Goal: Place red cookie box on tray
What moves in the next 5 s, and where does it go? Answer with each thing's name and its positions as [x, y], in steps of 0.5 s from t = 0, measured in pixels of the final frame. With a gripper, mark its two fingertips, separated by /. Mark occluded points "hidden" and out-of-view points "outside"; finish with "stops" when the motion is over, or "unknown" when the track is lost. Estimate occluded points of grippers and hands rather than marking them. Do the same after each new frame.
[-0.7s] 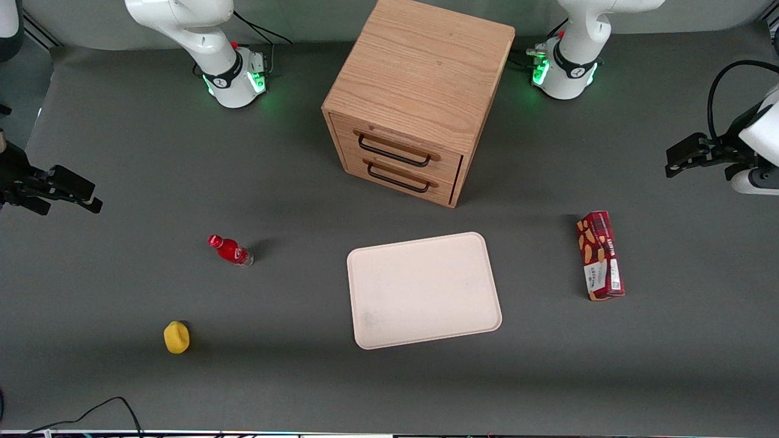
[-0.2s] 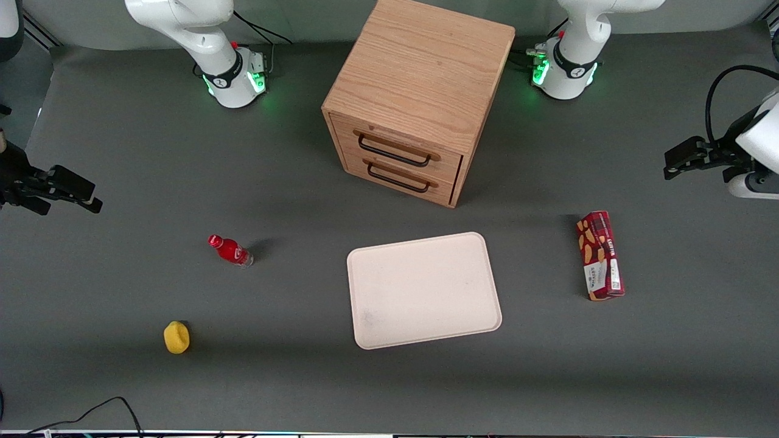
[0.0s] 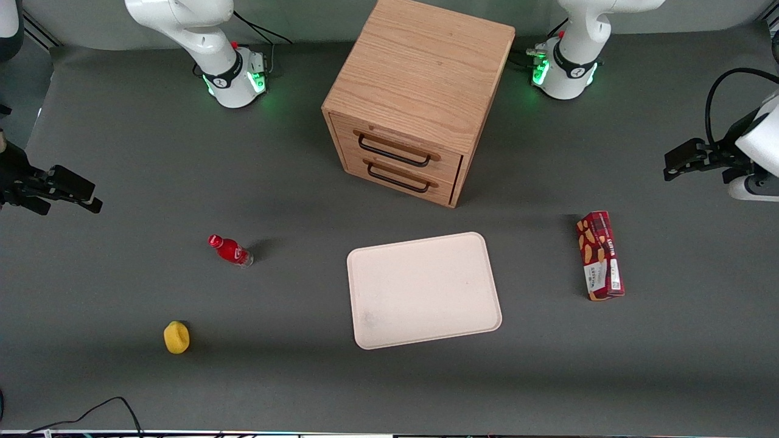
red cookie box: [600, 255] [600, 255] [600, 255] [600, 255] [600, 255] [600, 255] [600, 255] [602, 256] [575, 259] [506, 268] [483, 278]
gripper: [667, 177]/[722, 179] [665, 179]/[718, 182] [664, 180]/[718, 182] [663, 181]/[716, 184] [650, 198]/[699, 199] [633, 225]/[673, 223] [605, 252]/[642, 252] [601, 259]/[613, 260] [595, 265]/[597, 265] [498, 269]/[501, 269] [482, 284]/[484, 284]

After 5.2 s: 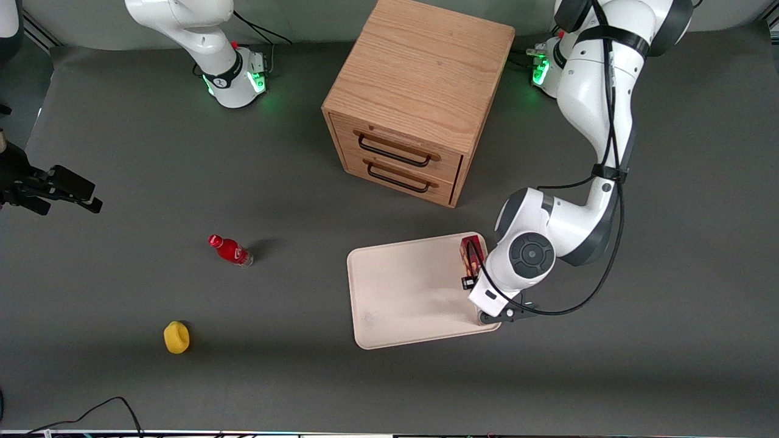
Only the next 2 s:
gripper: [478, 285]/[489, 284] [504, 281]/[541, 272] [625, 239]/[670, 237] [707, 186]/[762, 185] [667, 180]/[720, 178]

